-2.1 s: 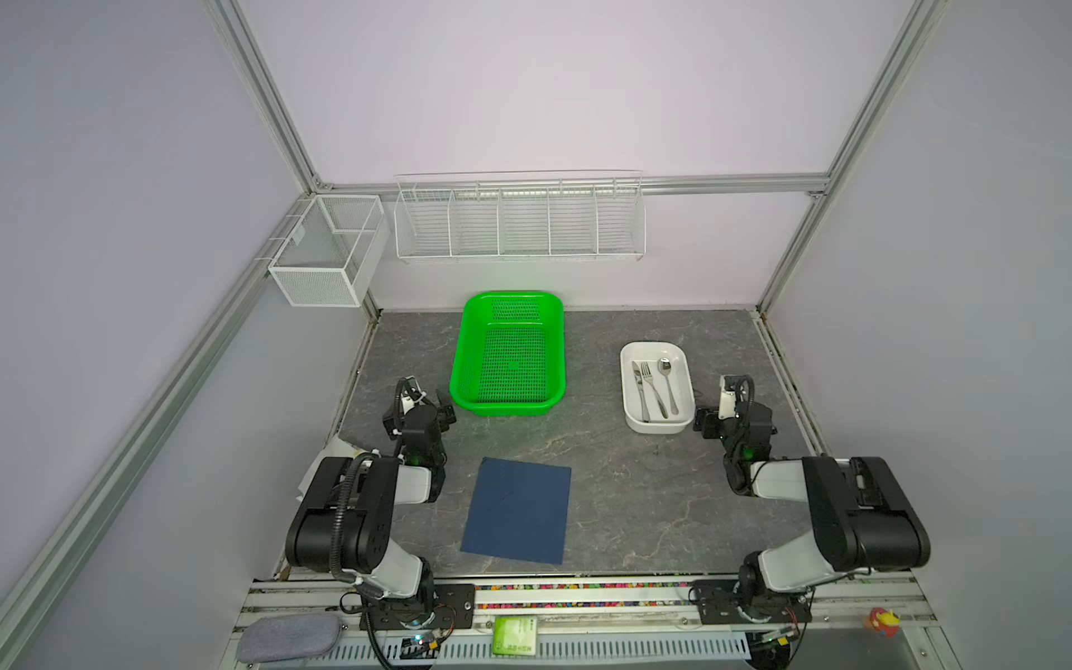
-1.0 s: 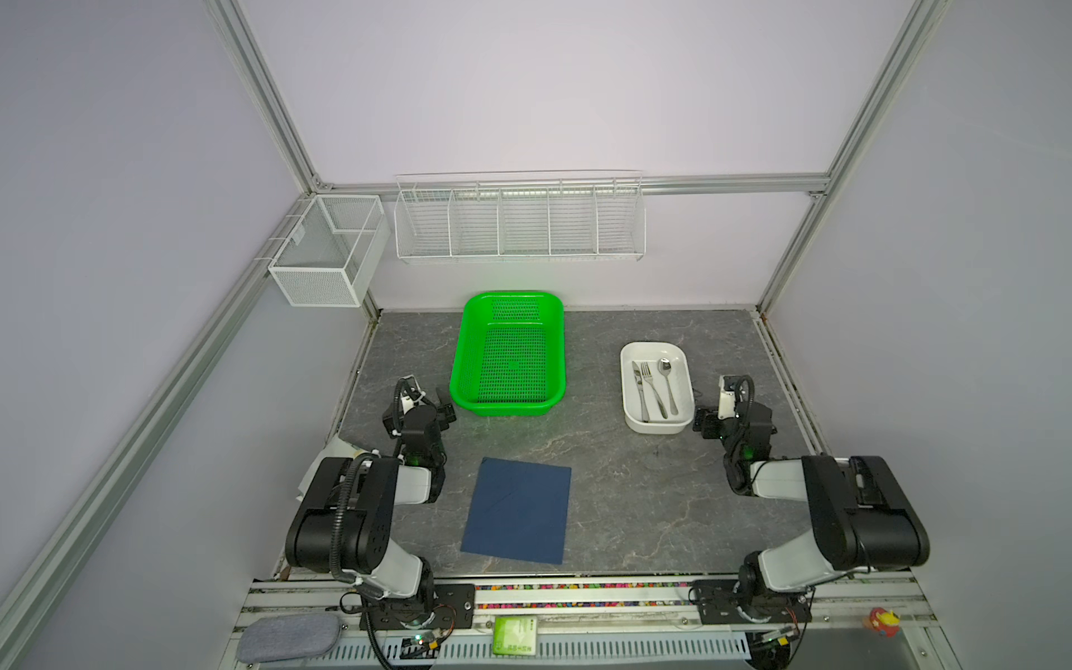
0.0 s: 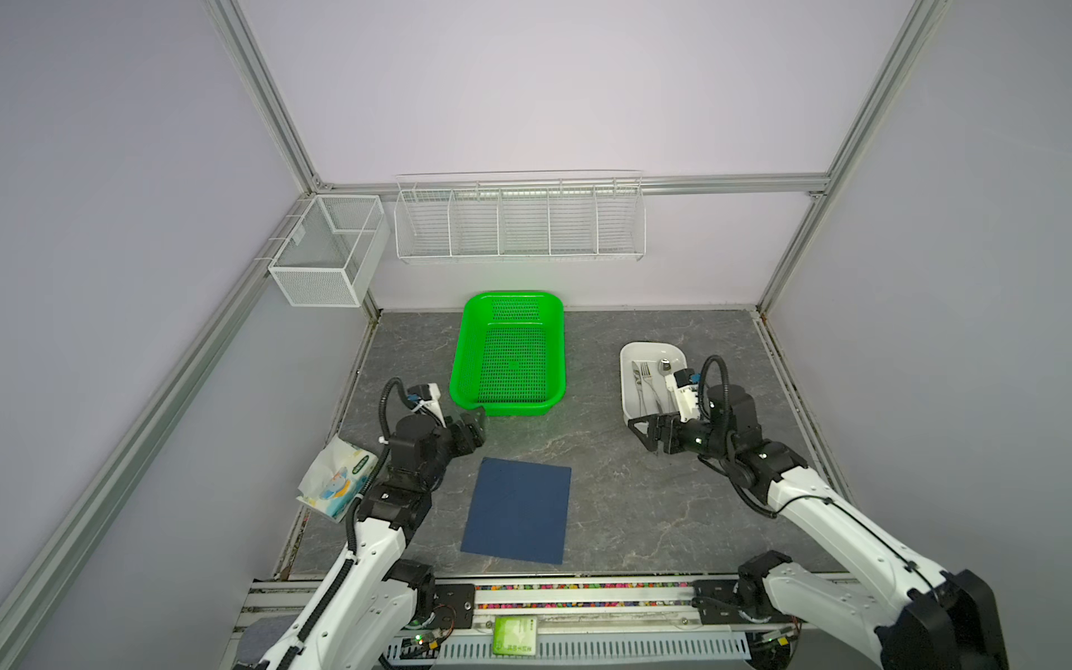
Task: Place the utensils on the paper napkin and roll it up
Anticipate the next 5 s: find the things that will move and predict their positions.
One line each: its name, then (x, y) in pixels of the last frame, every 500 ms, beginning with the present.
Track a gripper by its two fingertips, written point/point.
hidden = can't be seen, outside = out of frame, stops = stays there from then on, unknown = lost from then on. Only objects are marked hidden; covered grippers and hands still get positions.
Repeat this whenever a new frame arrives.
blue paper napkin: (518, 509) (518, 509) (518, 509) (527, 510) (562, 501) (588, 491) (587, 491) (586, 491) (585, 488) (585, 480) (587, 479)
robot's left gripper: (453, 419)/(483, 411) (505, 478)/(529, 478) (510, 497)/(529, 497) (516, 504)/(534, 504) (561, 490)/(579, 494) (577, 475)/(597, 481) (541, 458)/(564, 462) (508, 461)/(531, 461) (495, 464)/(518, 462) (491, 463)/(514, 460) (486, 453)/(521, 450)
robot's right gripper: (629, 423)/(655, 419) (627, 431)/(655, 428) (639, 428)/(671, 427) (664, 413)/(697, 418) (650, 427)/(684, 428) (639, 456)/(665, 459) (595, 472)/(618, 464) (575, 497)/(600, 485) (566, 488)/(593, 480) (564, 475)/(593, 474) (591, 408)/(619, 409)

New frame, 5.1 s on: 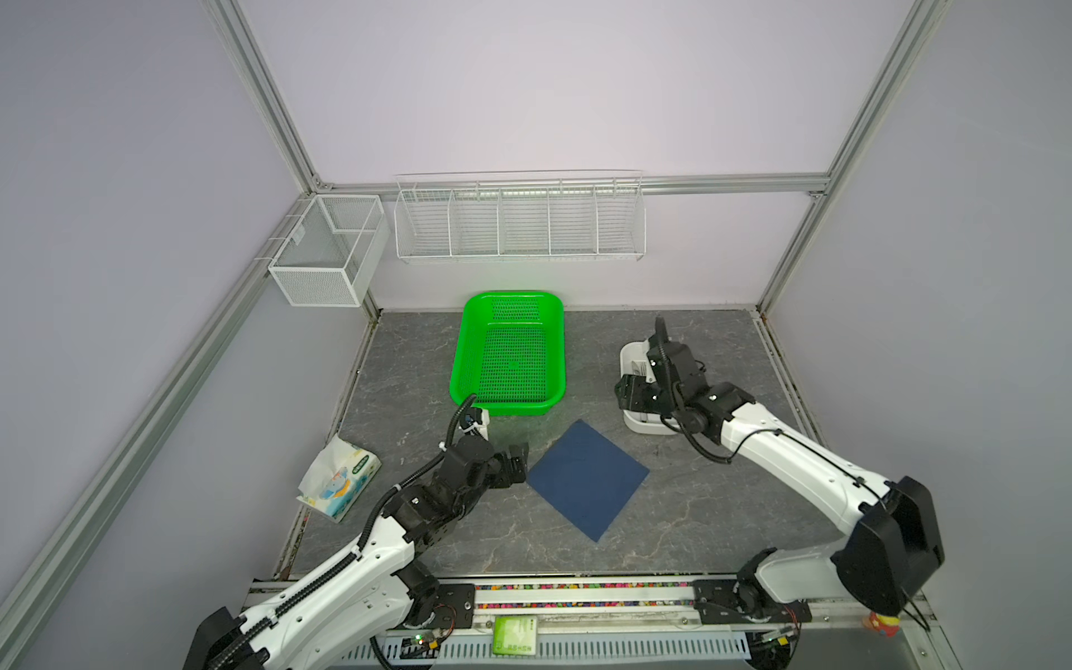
robot's right gripper: (616, 388)/(643, 391) (632, 393)/(651, 392) (631, 402)/(650, 398) (633, 413)/(649, 409) (635, 406)/(649, 403) (634, 399)/(647, 396) (640, 408)/(648, 406) (642, 408)/(645, 407) (648, 416)/(651, 415) (651, 425)/(655, 424) (642, 398)/(643, 398)

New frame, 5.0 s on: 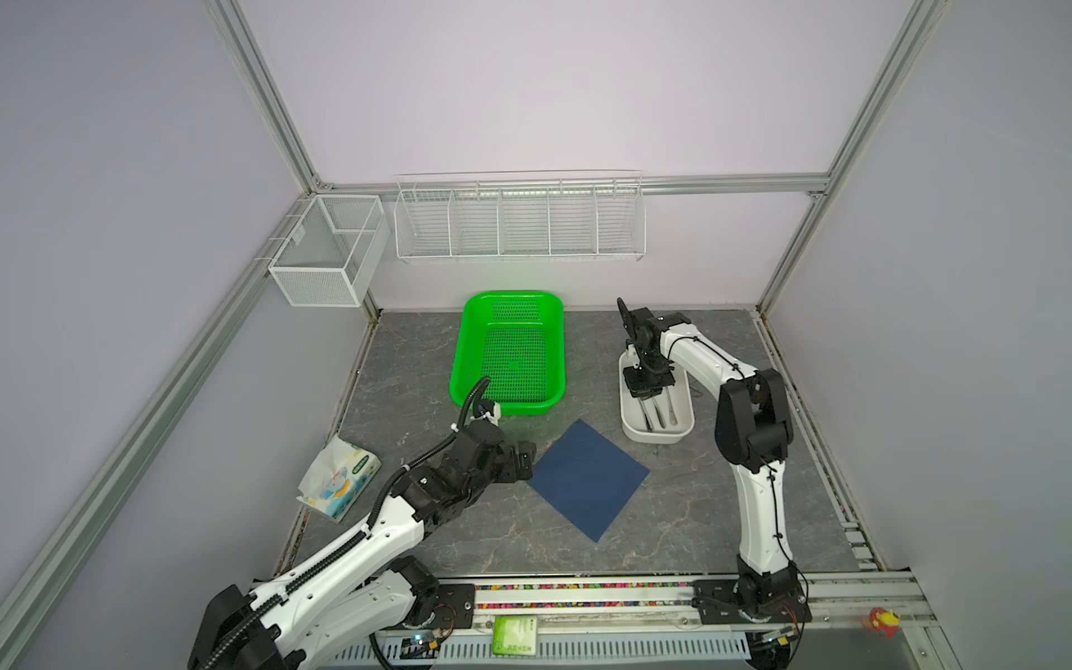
metal knife: (643, 402) (644, 402) (645, 402) (648, 400) (651, 398) (647, 395) (647, 395) (647, 395) (647, 392) (619, 418) (590, 449)
robot's right gripper: (642, 398)/(643, 398) (637, 408)/(647, 406) (644, 407)/(647, 407) (646, 400)/(649, 400) (654, 395)/(657, 395) (655, 395)/(660, 394) (652, 398)/(659, 397) (653, 393)/(655, 393) (655, 391)/(658, 391) (640, 393)/(642, 394) (583, 457)/(585, 457)

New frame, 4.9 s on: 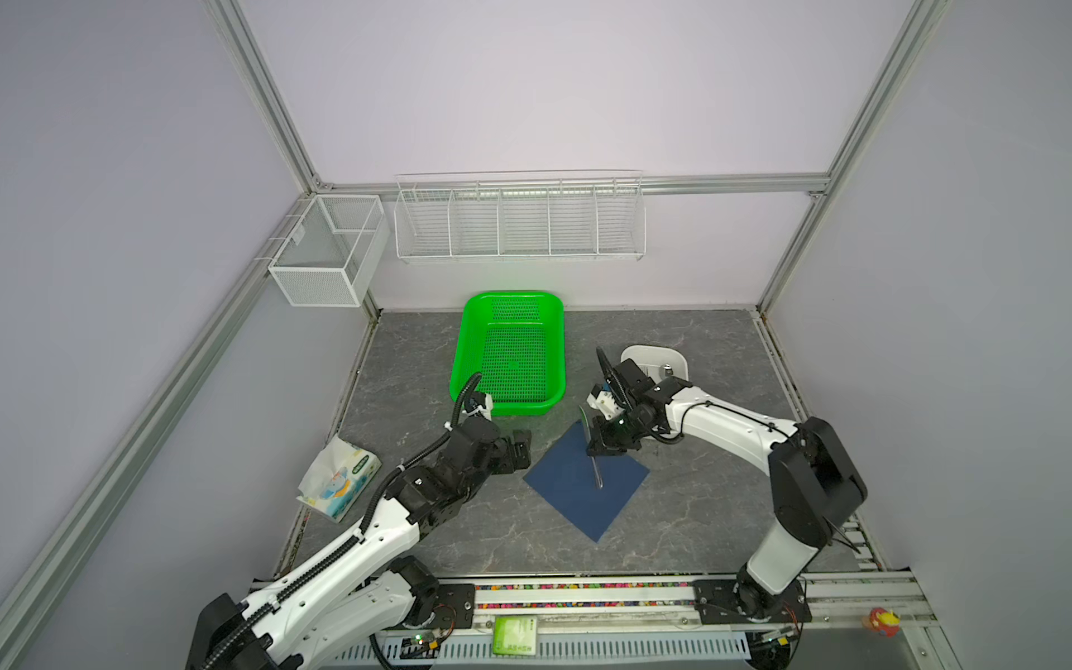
robot's left gripper: (485, 438)/(528, 434) (483, 440)/(527, 436) (483, 441)/(526, 437) (483, 441)/(527, 437) (483, 442)/(527, 438) (519, 443)/(543, 445) (545, 463)/(554, 463) (551, 470)/(554, 470) stops

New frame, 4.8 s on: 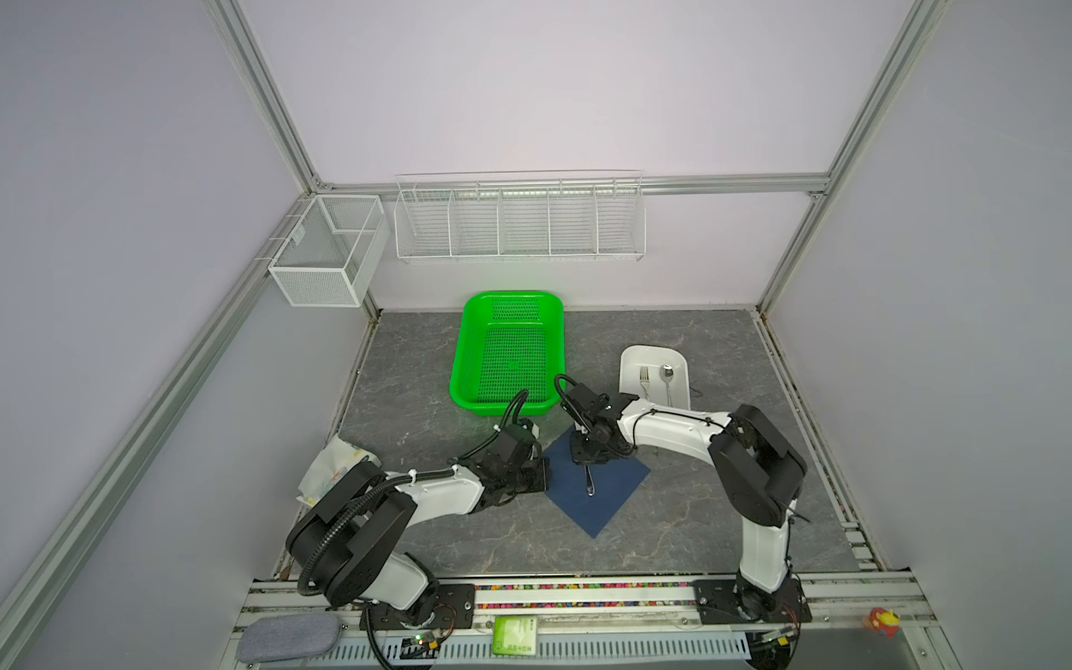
metal fork: (648, 395) (648, 395) (648, 395) (648, 395) (648, 395) (648, 395) (649, 395) (652, 387) (632, 401) (601, 440) (600, 451)
robot's left gripper: (548, 475)/(550, 475) (548, 475)/(550, 475) (547, 477)/(549, 477) (559, 445)/(564, 445) (566, 414)/(574, 414) (555, 416)/(563, 416) (552, 415)/(560, 415) (548, 411)/(557, 411) (545, 415)/(554, 415) (539, 418)/(547, 417) (534, 416)/(543, 416)
robot's right gripper: (583, 457)/(588, 457) (584, 456)/(589, 456) (583, 442)/(595, 443) (642, 384)/(656, 389) (645, 395)/(657, 396) (645, 399)/(655, 399) (648, 402)/(651, 402) (655, 383)/(657, 383) (626, 405)/(628, 405) (597, 449)/(599, 449) (595, 457)/(597, 457)

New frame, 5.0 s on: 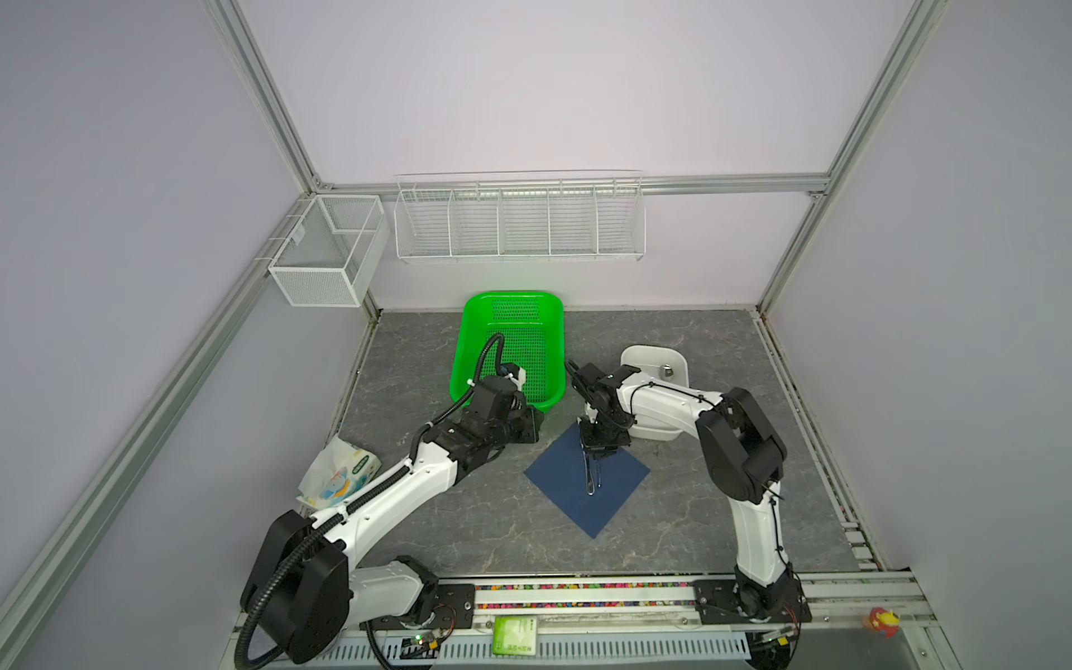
robot's left gripper: (534, 416)/(543, 416) (533, 416)/(542, 415) (533, 415)/(542, 415) (532, 415)/(541, 415) (518, 415)/(528, 414) (482, 416)/(493, 413) (481, 417)/(493, 414) (503, 420)/(514, 418) stops

